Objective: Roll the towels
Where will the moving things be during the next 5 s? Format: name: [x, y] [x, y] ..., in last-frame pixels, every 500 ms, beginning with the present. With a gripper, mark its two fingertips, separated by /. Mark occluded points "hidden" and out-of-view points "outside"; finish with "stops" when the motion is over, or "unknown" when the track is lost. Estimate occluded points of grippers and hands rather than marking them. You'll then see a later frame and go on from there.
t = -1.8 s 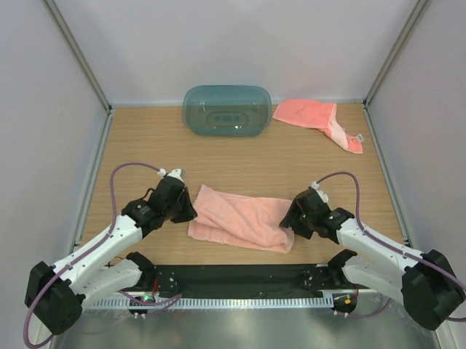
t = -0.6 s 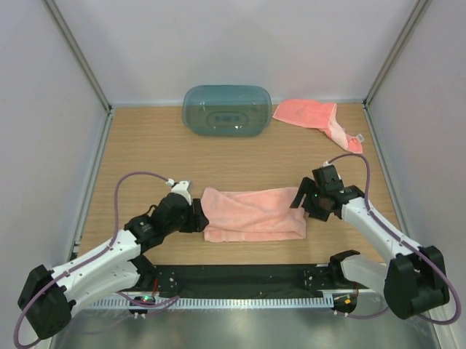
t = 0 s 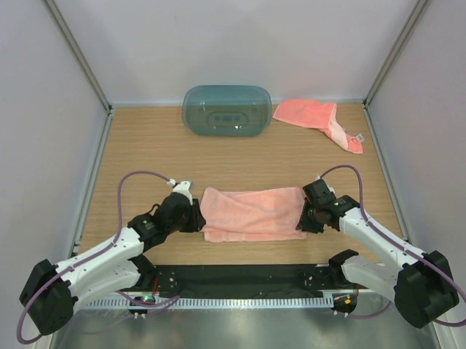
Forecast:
light pink towel: [254, 215] [263, 217] [264, 217] [259, 215] [254, 213] stops
robot's left gripper: [198, 221]/[205, 221] [204, 216]/[206, 216] [211, 237]/[223, 240] [221, 236]/[222, 236] [205, 217]/[205, 217] [193, 225]/[197, 224] [181, 216]/[199, 212] [193, 214]/[202, 212] [196, 220]/[196, 220] [191, 200]/[210, 198] [272, 206]/[291, 217]
robot's right gripper: [298, 227]/[302, 229] [310, 227]/[310, 227] [313, 231]/[314, 231] [312, 231]/[312, 231] [305, 232]/[305, 232] [294, 233]/[305, 239] [289, 210]/[306, 218] [288, 202]/[299, 206] [295, 203]/[298, 204] [300, 179]/[321, 189] [335, 164]/[355, 181]

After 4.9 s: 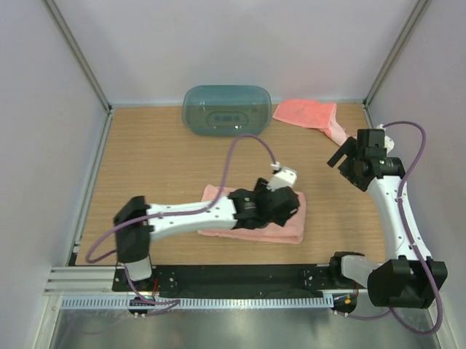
light pink towel: [251, 214] [251, 214] [251, 214] [250, 215] [217, 209] [212, 208] [214, 209] [217, 212] [218, 213] [217, 217] [213, 218]
robot's left gripper: [262, 202]/[282, 211] [298, 220]/[315, 233] [296, 236]/[310, 247] [294, 241]/[295, 241] [245, 245]/[245, 245] [235, 246]/[236, 246] [231, 248]/[232, 248] [237, 247]/[237, 247] [239, 249]/[239, 249] [227, 237]/[228, 237] [213, 242]/[214, 242]
robot's right gripper: [332, 165]/[352, 181] [338, 165]/[358, 182] [335, 166]/[355, 183] [326, 169]/[345, 186] [278, 203]/[296, 214] [253, 218]/[269, 226] [259, 219]/[259, 219] [268, 218]/[270, 219] [281, 202]/[305, 209] [286, 201]/[310, 208] [261, 207]/[282, 211]

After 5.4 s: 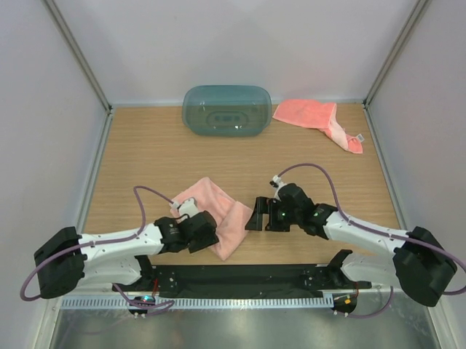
light pink towel: [211, 217] [210, 215] [209, 215] [209, 215] [209, 216] [217, 211] [231, 222] [222, 220] [215, 218] [211, 216] [210, 215]
robot's left gripper: [204, 244]/[217, 238] [210, 240]/[224, 236] [212, 229]/[233, 231] [228, 231]/[247, 245] [229, 239]/[246, 253] [239, 240]/[243, 242] [249, 244]/[253, 246] [234, 233]/[237, 232] [225, 227]/[227, 225] [221, 228]/[223, 226] [221, 229]/[222, 226]
robot's right gripper: [246, 226]/[265, 228] [235, 220]/[246, 219] [239, 219]/[243, 219] [239, 219]/[243, 219] [240, 222]/[244, 222] [249, 220]/[254, 220] [267, 196]/[290, 199] [270, 193]/[294, 196] [251, 208]/[268, 211] [230, 213]/[247, 214] [221, 207]/[228, 207]

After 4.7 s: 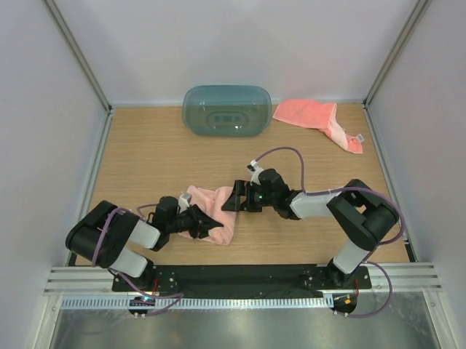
light pink towel: [210, 215] [210, 215] [217, 215] [220, 217] [219, 219] [217, 220] [222, 220] [231, 224] [222, 222] [215, 216] [221, 217]
robot's left gripper: [221, 229]/[222, 226] [221, 229]/[222, 225] [204, 226]/[214, 218] [203, 221]/[220, 222] [233, 230]/[251, 242] [221, 232]/[241, 244] [228, 233]/[230, 234] [230, 238]/[232, 239] [217, 229]/[219, 228] [213, 224]/[215, 222] [236, 231]/[238, 229]
robot's right gripper: [223, 208]/[239, 208] [222, 207]/[228, 207] [229, 207]/[237, 208] [232, 212]/[240, 212] [233, 214]/[241, 214] [232, 214]/[241, 215] [234, 211]/[247, 213] [267, 197]/[286, 203] [275, 190]/[295, 197] [273, 195]/[294, 202] [271, 202]/[291, 209]

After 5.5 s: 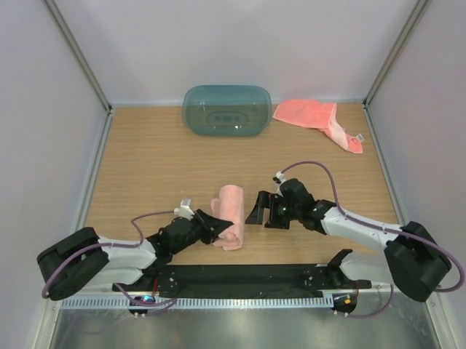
light pink towel: [229, 217] [216, 223] [220, 222] [224, 222] [237, 222] [247, 223] [249, 222] [249, 222] [248, 222] [246, 199] [243, 155]
robot's left gripper: [231, 225]/[231, 223] [214, 233]/[215, 231] [221, 234]/[222, 231] [220, 237]/[231, 227] [220, 235]/[234, 228] [235, 235]/[239, 233] [238, 235]/[242, 233] [237, 236]/[241, 234] [238, 236]/[242, 234] [230, 236]/[241, 232] [213, 237]/[229, 236]
robot's right gripper: [247, 221]/[265, 225] [230, 210]/[244, 216] [213, 216]/[226, 219] [218, 216]/[226, 217] [235, 213]/[245, 213] [244, 207]/[268, 207] [253, 218]/[275, 222] [246, 219]/[263, 223] [243, 226]/[259, 228] [242, 223]/[249, 224] [241, 161]/[248, 162]

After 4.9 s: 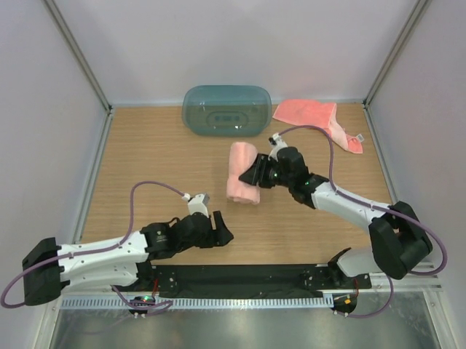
light pink towel: [243, 173] [243, 113] [247, 107] [248, 112] stops
teal plastic bin: [226, 111] [227, 110] [229, 110] [235, 116] stops
coral towel with tag: [318, 121] [318, 121] [318, 121] [318, 121] [318, 121] [318, 121] [318, 121] [318, 121] [318, 121] [318, 133] [315, 148]
robot's left gripper: [216, 236]/[232, 235] [214, 240]/[228, 240] [226, 235]/[239, 233] [229, 234]/[242, 233] [229, 234]/[241, 233] [228, 234]/[241, 233] [228, 234]/[241, 233] [228, 234]/[241, 233] [229, 234]/[241, 233] [228, 234]/[241, 233] [211, 238]/[225, 237]
robot's right gripper: [241, 178]/[249, 178] [229, 99]/[235, 100] [246, 113]/[251, 116] [244, 114]/[253, 118] [261, 87]/[275, 94] [316, 98]/[333, 110] [322, 123]/[334, 133] [322, 116]/[331, 124] [323, 125]/[324, 126] [332, 127]/[332, 127] [275, 206]/[277, 207]

